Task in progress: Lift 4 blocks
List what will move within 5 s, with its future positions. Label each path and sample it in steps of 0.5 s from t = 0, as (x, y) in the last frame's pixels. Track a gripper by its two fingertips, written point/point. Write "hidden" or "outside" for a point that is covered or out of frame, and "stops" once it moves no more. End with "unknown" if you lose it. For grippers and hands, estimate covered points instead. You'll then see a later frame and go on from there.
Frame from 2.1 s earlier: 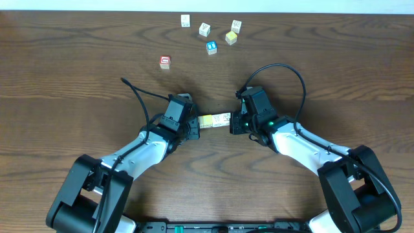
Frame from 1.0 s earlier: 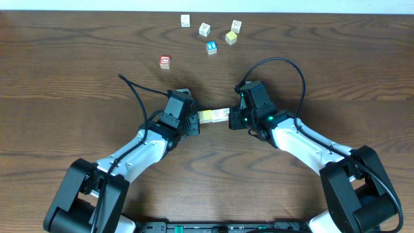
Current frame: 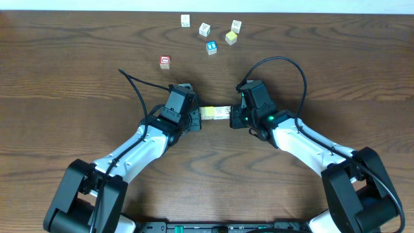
white wooden block: (199, 113) (199, 112) (199, 109) (199, 107) (199, 106) (199, 104) (199, 103) (199, 102) (199, 101) stops
yellow-topped block: (209, 113) (209, 111) (209, 109) (209, 107) (210, 105) (210, 103) (210, 102) (209, 101) (209, 100) stops
white block with line drawing: (219, 113) (218, 110) (219, 108) (219, 106) (219, 104) (219, 102) (220, 101) (220, 100) (219, 98) stops
white picture block: (228, 113) (228, 109) (228, 107) (229, 105) (229, 103) (229, 101) (230, 100) (230, 99) stops
robot's left gripper: (195, 114)/(196, 114) (194, 114)/(195, 114) (194, 109)/(195, 109) (194, 109)/(195, 109) (194, 106)/(195, 106) (194, 106)/(195, 106) (194, 104)/(195, 104) (194, 102)/(195, 102) stops
robot's right gripper: (232, 112)/(232, 112) (232, 108)/(232, 108) (233, 108)/(233, 108) (232, 105)/(232, 105) (233, 103)/(233, 103) (233, 100)/(233, 100) (234, 100)/(234, 100) stops

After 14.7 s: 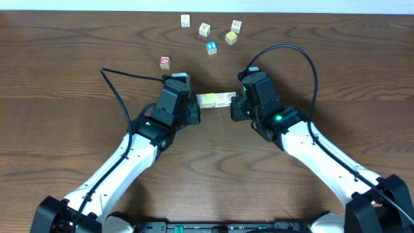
white wooden block: (199, 102) (200, 103) (201, 104) (202, 104) (202, 105) (201, 106) (201, 107) (201, 109) stops
yellow-topped block: (210, 100) (210, 101) (211, 102) (212, 103) (211, 103) (211, 106) (210, 106) (210, 108) stops
white block with line drawing: (221, 100) (221, 101) (222, 102) (222, 102) (221, 103) (221, 105) (221, 106) (221, 107) stops
white picture block: (231, 99) (231, 100) (232, 101) (232, 101) (231, 101) (231, 104) (230, 105) (230, 106) stops
robot's left gripper: (194, 102)/(195, 102) (196, 103)/(197, 103) (197, 105)/(198, 105) (197, 105)/(198, 105) (197, 106)/(198, 106) (197, 109)/(198, 109) (197, 109)/(198, 109) (197, 110)/(198, 110) stops
robot's right gripper: (235, 100)/(235, 100) (236, 100)/(236, 100) (236, 102)/(236, 102) (236, 102)/(236, 102) (235, 102)/(235, 102) (235, 105)/(235, 105) (234, 105)/(234, 105) (234, 107)/(234, 107) stops

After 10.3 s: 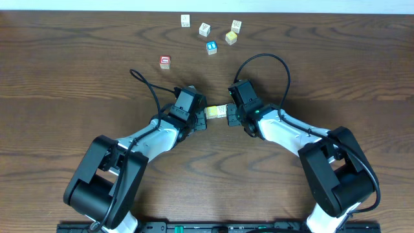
white wooden block: (202, 113) (202, 113) (202, 113) (201, 113) (199, 113) (198, 114) (196, 114) (194, 114) stops
yellow-topped block: (212, 113) (212, 113) (212, 113) (211, 113) (209, 113) (207, 113) (206, 113) (204, 114) stops
white block with line drawing: (222, 111) (222, 111) (222, 111) (220, 111) (219, 112) (217, 112) (215, 113) (214, 113) stops
white picture block: (231, 110) (231, 110) (231, 110) (229, 111) (228, 111) (226, 112) (224, 112) (223, 113) stops
robot's left gripper: (200, 116)/(201, 116) (200, 116)/(201, 116) (200, 118)/(201, 118) (198, 117)/(199, 117) (195, 119)/(196, 119) (194, 119)/(194, 118) (192, 118)/(193, 118) (191, 118)/(192, 118) (187, 119)/(188, 119) stops
robot's right gripper: (235, 111)/(235, 111) (235, 111)/(235, 111) (235, 111)/(235, 111) (233, 111)/(233, 111) (230, 113)/(230, 113) (229, 114)/(229, 114) (228, 114)/(228, 114) (227, 115)/(227, 115) (225, 116)/(225, 116) stops

